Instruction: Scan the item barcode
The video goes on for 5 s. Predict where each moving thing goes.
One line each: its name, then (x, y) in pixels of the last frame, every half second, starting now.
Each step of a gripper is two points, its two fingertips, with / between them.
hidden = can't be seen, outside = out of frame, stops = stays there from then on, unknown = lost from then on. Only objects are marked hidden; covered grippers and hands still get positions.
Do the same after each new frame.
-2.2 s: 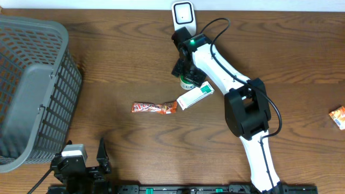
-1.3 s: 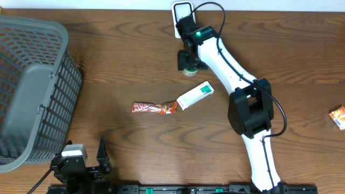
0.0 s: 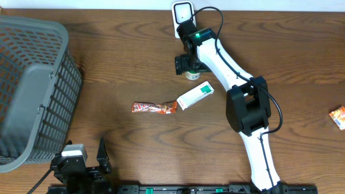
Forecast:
small jar with green lid: (193, 72) (193, 72) (193, 72) (193, 72) (193, 72) (193, 72) (194, 78) (190, 82) (183, 80) (175, 57) (170, 27)
robot's right gripper: (181, 72)/(205, 70) (184, 71)/(207, 72) (181, 73)/(203, 74) (182, 69)/(202, 69) (184, 69)/(201, 69) (185, 71)/(200, 71) (186, 77)/(201, 76) (182, 83)/(198, 83) (171, 83)/(185, 86) (160, 56)/(172, 57) (161, 19)/(175, 17)

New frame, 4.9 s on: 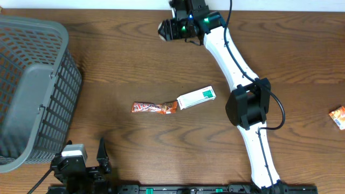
small jar with green lid: (169, 30) (173, 19) (177, 8) (187, 14) (212, 46) (237, 85) (242, 97) stops
robot's right gripper: (160, 28)/(174, 26) (165, 1)/outside (170, 5)/(185, 2) (176, 10)/(190, 7) (222, 15)/(241, 13) (290, 44)/(305, 48) (255, 55)/(279, 65) (220, 65)/(245, 70) (232, 81)/(262, 87) (231, 94)/(256, 101) (228, 94)/(252, 101)

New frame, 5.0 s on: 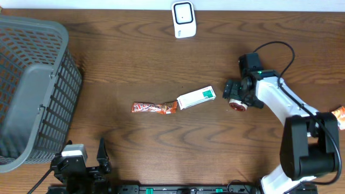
small jar with green lid: (241, 98) (244, 99) (285, 99) (325, 103) hidden hidden hidden hidden hidden hidden hidden
robot's right gripper: (228, 94)/(251, 101) (237, 96)/(251, 101) (278, 92)/(291, 101) (327, 97)/(339, 110) outside outside outside outside (338, 73)/outside (303, 62)/(323, 79) (297, 48)/(322, 61)

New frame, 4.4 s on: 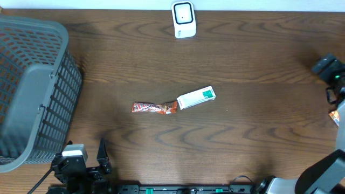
white and green box: (196, 98) (196, 98) (196, 98) (196, 98) (196, 98) (196, 98) (196, 98) (196, 98) (195, 97) (201, 113) (205, 121)
robot's right gripper: (319, 58)/(340, 76) (287, 55)/(310, 69) (318, 32)/outside (310, 38)/(338, 48) (258, 58)/(278, 67) (193, 80)/(209, 92) (194, 87)/(207, 106) (199, 84)/(209, 102) (197, 86)/(203, 99) (203, 106)/(208, 115) (206, 95)/(219, 104)

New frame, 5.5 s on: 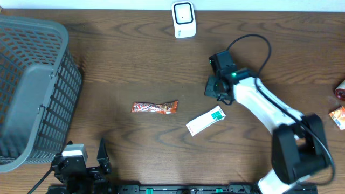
white and green box: (205, 121) (206, 121) (205, 123) (205, 123) (205, 123) (204, 119) (195, 103) (189, 82) (199, 54) (202, 29) (200, 18)
robot's right gripper: (215, 91)/(215, 91) (220, 113)/(220, 113) (215, 121)/(233, 124) (203, 114)/(229, 112) (195, 131)/(219, 126) (207, 132)/(215, 130) (204, 127)/(212, 124) (191, 93)/(199, 88) (201, 62)/(208, 59) (207, 41)/(214, 37) (207, 23)/(212, 18)

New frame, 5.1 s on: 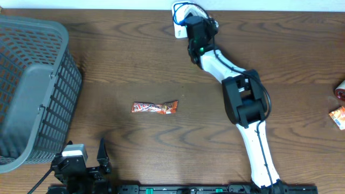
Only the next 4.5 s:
white and green box: (199, 17) (195, 17) (195, 25) (198, 54) (207, 74) (220, 81) (219, 84) stops
robot's right gripper: (207, 24)/(211, 20) (203, 24)/(207, 18) (204, 32)/(208, 26) (200, 68)/(206, 63) (205, 82)/(211, 80) (257, 75)/(268, 75) (231, 78)/(255, 80) (201, 81)/(225, 79) (209, 83)/(224, 83) (225, 89)/(232, 89)

